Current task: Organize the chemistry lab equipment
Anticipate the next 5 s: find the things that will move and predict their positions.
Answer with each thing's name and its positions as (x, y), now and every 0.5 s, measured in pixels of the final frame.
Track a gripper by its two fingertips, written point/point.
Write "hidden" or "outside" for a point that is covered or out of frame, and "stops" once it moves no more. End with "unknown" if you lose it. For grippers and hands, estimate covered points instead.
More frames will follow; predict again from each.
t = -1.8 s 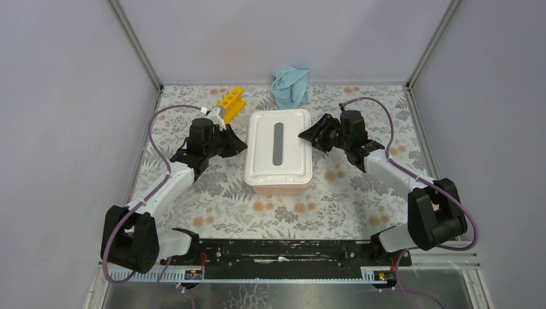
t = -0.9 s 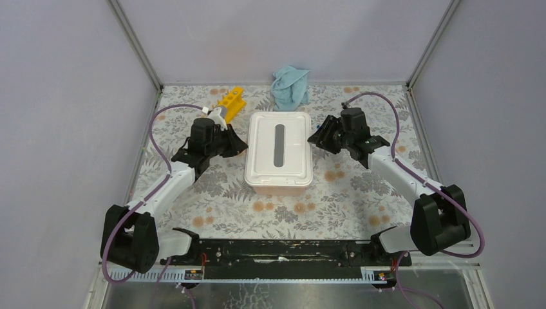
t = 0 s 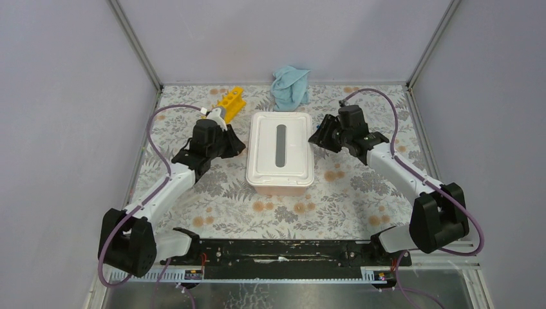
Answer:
robot's left gripper: (241, 145)/(244, 145) (236, 127)/(241, 126) (260, 125)/(265, 125) (262, 128)/(267, 129) (265, 127)/(269, 128) (259, 116)/(269, 116) (247, 129)/(257, 129) (248, 137)/(257, 138) (248, 143)/(256, 143) (249, 142)/(256, 143) (252, 128)/(257, 129)
robot's right gripper: (310, 140)/(318, 144) (315, 121)/(320, 122) (303, 128)/(304, 128) (302, 128)/(303, 128) (301, 128)/(303, 128) (297, 120)/(304, 120) (307, 123)/(314, 123) (309, 132)/(317, 132) (309, 135)/(317, 135) (306, 138)/(312, 138) (307, 137)/(312, 138)

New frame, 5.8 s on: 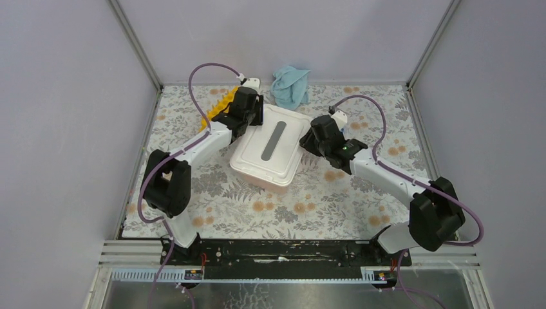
pink box with white lid: (272, 148) (272, 148) (275, 149) (275, 148) (275, 148) (276, 148) (277, 141) (279, 130) (282, 119) (286, 108) (289, 102)
robot's left gripper: (252, 114)/(261, 115) (250, 102)/(262, 102) (233, 118)/(246, 116) (246, 165)/(253, 164) (258, 188)/(261, 188) (261, 191)/(264, 190) (261, 180)/(266, 180) (259, 164)/(263, 164) (253, 147)/(257, 147) (251, 133)/(255, 132) (249, 121)/(253, 121)
robot's right gripper: (301, 141)/(306, 144) (299, 147)/(308, 150) (319, 123)/(329, 125) (314, 105)/(322, 106) (299, 97)/(306, 98) (296, 112)/(302, 113) (297, 106)/(302, 107) (298, 94)/(304, 95) (305, 87)/(311, 89) (314, 83)/(319, 86) (318, 82)/(324, 85)

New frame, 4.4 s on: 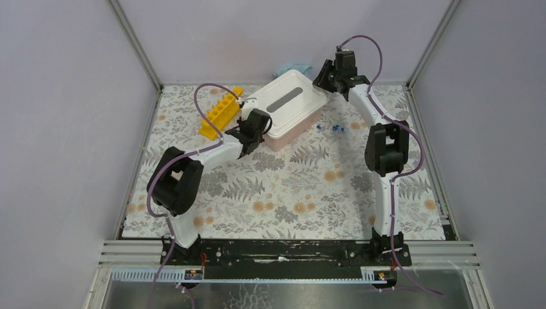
pink box with white lid: (285, 109) (289, 102) (290, 99) (293, 98) (293, 97) (295, 97) (294, 97) (291, 99) stops
robot's left gripper: (250, 135)/(254, 134) (249, 122)/(254, 122) (246, 115)/(250, 114) (245, 111)/(250, 111) (244, 109)/(249, 108) (244, 105)/(250, 104) (241, 106)/(250, 104) (239, 95)/(251, 94) (241, 93)/(253, 91) (213, 82)/(228, 78) (206, 99)/(221, 95)
robot's right gripper: (312, 84)/(318, 86) (318, 82)/(324, 85) (320, 84)/(325, 86) (323, 86)/(328, 88) (324, 86)/(329, 89) (326, 88)/(331, 91) (327, 89)/(334, 93) (323, 91)/(331, 96) (319, 96)/(328, 101) (331, 91)/(343, 99) (334, 90)/(346, 99)

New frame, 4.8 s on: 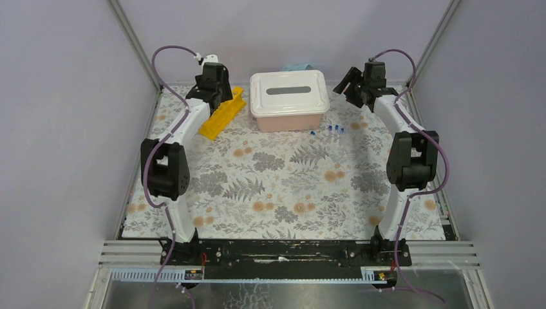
yellow test tube rack: (223, 113) (223, 113) (223, 113) (223, 113) (221, 113) (219, 114) (222, 132) (237, 152) (253, 173) (269, 171) (284, 164)
robot's left gripper: (208, 95)/(222, 92) (207, 104)/(224, 101) (208, 109)/(225, 106) (208, 109)/(225, 107) (208, 111)/(223, 108) (212, 110)/(221, 109) (218, 127)/(227, 125) (235, 154)/(244, 152) (250, 172)/(260, 172) (264, 177)/(274, 180) (281, 161)/(289, 165)
robot's right gripper: (334, 90)/(346, 99) (335, 91)/(347, 99) (334, 92)/(347, 101) (333, 93)/(346, 102) (333, 94)/(346, 103) (333, 95)/(345, 102) (334, 103)/(346, 110) (339, 107)/(352, 114) (342, 121)/(355, 128) (344, 129)/(358, 135) (343, 136)/(357, 141)

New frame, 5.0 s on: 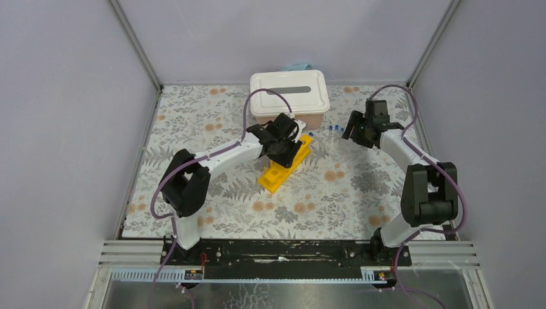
robot's left gripper: (281, 160)/(289, 165) (280, 156)/(288, 161) (277, 157)/(286, 162) (272, 154)/(290, 163) (273, 149)/(292, 158) (269, 136)/(291, 143) (268, 137)/(289, 144) (265, 137)/(287, 143) (266, 130)/(287, 131) (271, 126)/(288, 121) (281, 142)/(294, 137)
robot's right gripper: (343, 136)/(357, 142) (341, 136)/(355, 141) (341, 134)/(354, 138) (339, 137)/(350, 139) (340, 139)/(349, 141) (342, 139)/(346, 140) (343, 138)/(344, 138) (343, 137)/(343, 138) (334, 131)/(334, 131) (317, 141)/(317, 141) (300, 157)/(300, 157)

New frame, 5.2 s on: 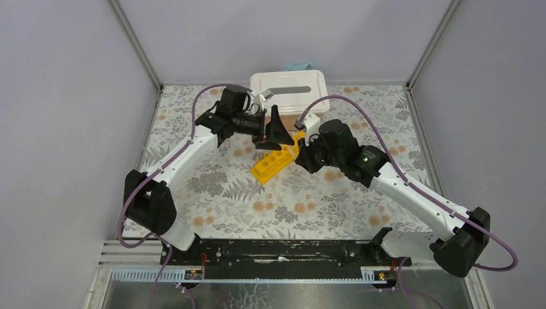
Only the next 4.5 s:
robot's left gripper: (283, 147)/(294, 142) (286, 152)/(294, 147) (287, 153)/(292, 150) (288, 155)/(290, 154) (289, 155)/(290, 154) (288, 154)/(289, 154) (283, 144)/(283, 144) (262, 132)/(263, 132) (262, 139)/(262, 139) (265, 139)/(265, 139)
robot's right gripper: (296, 161)/(296, 161) (292, 160)/(292, 160) (291, 161)/(291, 161) (290, 162)/(290, 162) (290, 162)/(290, 162) (289, 163)/(290, 162) (286, 166)/(295, 156) (299, 157)/(311, 148) (304, 156)/(317, 148) (306, 158)/(319, 150)

